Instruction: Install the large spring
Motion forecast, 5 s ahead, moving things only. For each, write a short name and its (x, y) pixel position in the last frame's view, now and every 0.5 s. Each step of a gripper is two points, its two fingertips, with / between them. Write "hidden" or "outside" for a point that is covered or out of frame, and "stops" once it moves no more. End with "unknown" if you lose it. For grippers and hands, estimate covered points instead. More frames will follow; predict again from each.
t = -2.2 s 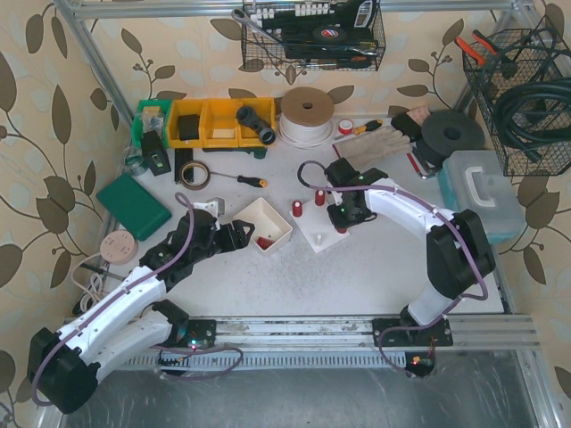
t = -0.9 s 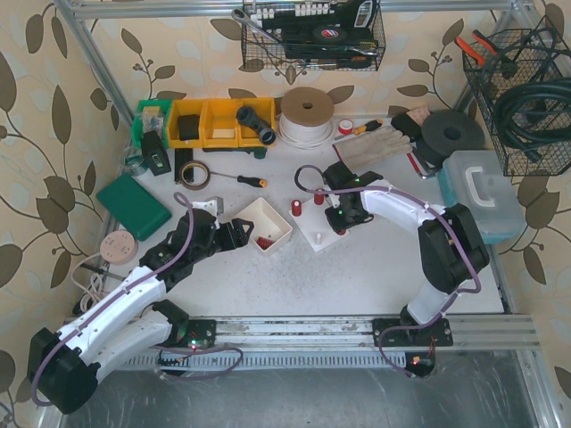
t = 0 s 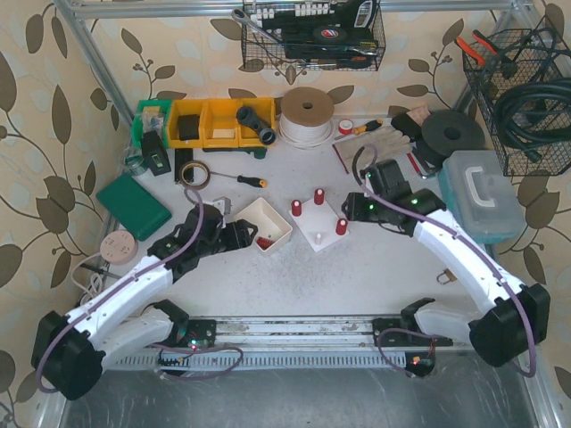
robot's left gripper: (236, 234)/(256, 229) (256, 220)/(273, 224) (254, 226)/(271, 232) (256, 225)/(272, 232) (263, 236)/(279, 243) (260, 232)/(270, 237) (266, 218)/(275, 223) (255, 225)/(274, 230) (250, 230)/(276, 234) (248, 232)/(273, 236) (254, 235)/(272, 237)
robot's right gripper: (342, 208)/(360, 210) (312, 210)/(328, 210) (309, 204)/(323, 204) stops

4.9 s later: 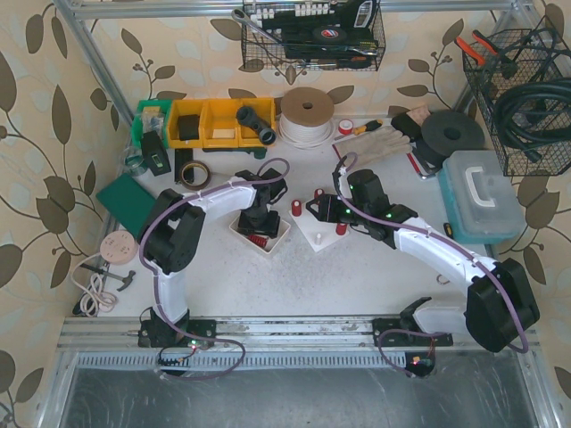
large red spring: (257, 240) (263, 243) (263, 243) (263, 243) (263, 243) (263, 243) (268, 243) (273, 231) (270, 208) (272, 184) (280, 173)
robot's left gripper: (252, 235)/(273, 238) (262, 234)/(270, 234) (265, 224)/(269, 224) (216, 215)/(227, 211) (209, 241)/(221, 236) (212, 236)/(224, 230) (213, 236)/(225, 229) (214, 238)/(227, 231) (216, 237)/(228, 230) (235, 216)/(244, 204) (266, 197)/(273, 187)
robot's right gripper: (307, 205)/(321, 207) (307, 205)/(321, 207) (305, 207)/(320, 208) (275, 216)/(289, 211) (260, 238)/(273, 231) (264, 243)/(279, 234) (264, 249)/(276, 242) (270, 232)/(277, 229) (261, 210)/(269, 207) (266, 174)/(272, 177) (277, 167)/(280, 174)

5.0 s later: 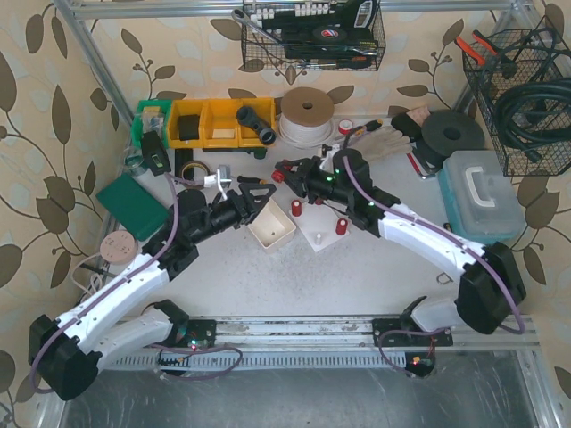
large red spring: (281, 173) (285, 175) (283, 175) (284, 176) (284, 177) (280, 181) (284, 194) (292, 204) (293, 199) stops
robot's left gripper: (266, 197)/(274, 187) (271, 187)/(279, 177) (274, 186)/(280, 178) (277, 182)/(280, 178) (277, 184)/(281, 180) (273, 189)/(277, 185) (272, 197)/(276, 193) (283, 210)/(285, 207) (285, 205)/(286, 202) stops
robot's right gripper: (278, 166)/(281, 173) (280, 168)/(281, 175) (277, 169)/(278, 176) (279, 170)/(280, 178) (280, 172)/(281, 180) (277, 170)/(282, 187) (314, 167)/(318, 181) (314, 190)/(315, 199) (303, 193)/(302, 202) (301, 190)/(301, 198) (297, 191)/(297, 198)

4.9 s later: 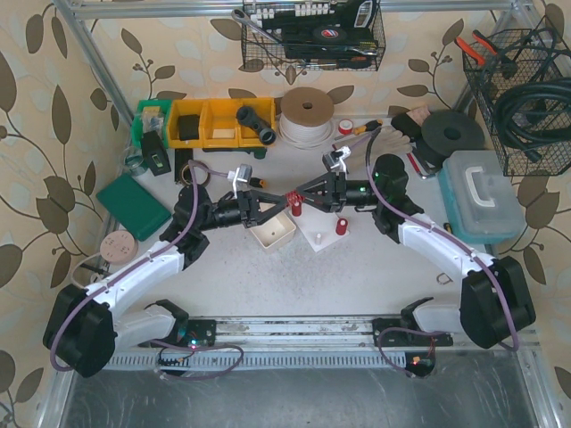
large red spring: (294, 197) (294, 199) (295, 201) (307, 199) (324, 221) hidden hidden hidden hidden hidden hidden
robot's left gripper: (285, 203)/(286, 200) (286, 204)/(287, 201) (286, 204)/(287, 202) (269, 214)/(279, 207) (246, 232)/(262, 226) (238, 233)/(255, 228) stops
robot's right gripper: (298, 191)/(298, 197) (297, 193)/(297, 198) (297, 194)/(297, 198) (305, 191)/(308, 193) (324, 218)/(334, 215) (321, 225)/(330, 220) (313, 226)/(322, 221) (313, 229)/(322, 224) (311, 228)/(320, 223) (318, 238)/(327, 233) (314, 240)/(322, 236)

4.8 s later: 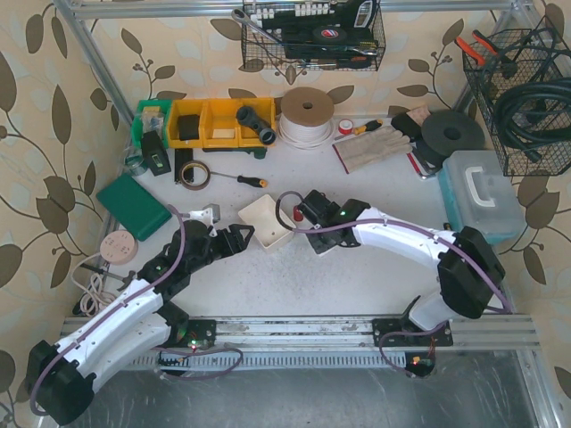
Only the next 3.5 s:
robot's left gripper: (234, 235)/(252, 229) (234, 234)/(252, 228) (228, 234)/(247, 227) (183, 199)/(214, 194) (153, 211)/(182, 205) (157, 208)/(186, 205) stops
robot's right gripper: (317, 240)/(326, 235) (310, 241)/(323, 235) (313, 216)/(348, 206) (373, 205)/(411, 201) (393, 201)/(429, 205) (387, 194)/(422, 194) (381, 194)/(416, 192) (381, 194)/(415, 192)

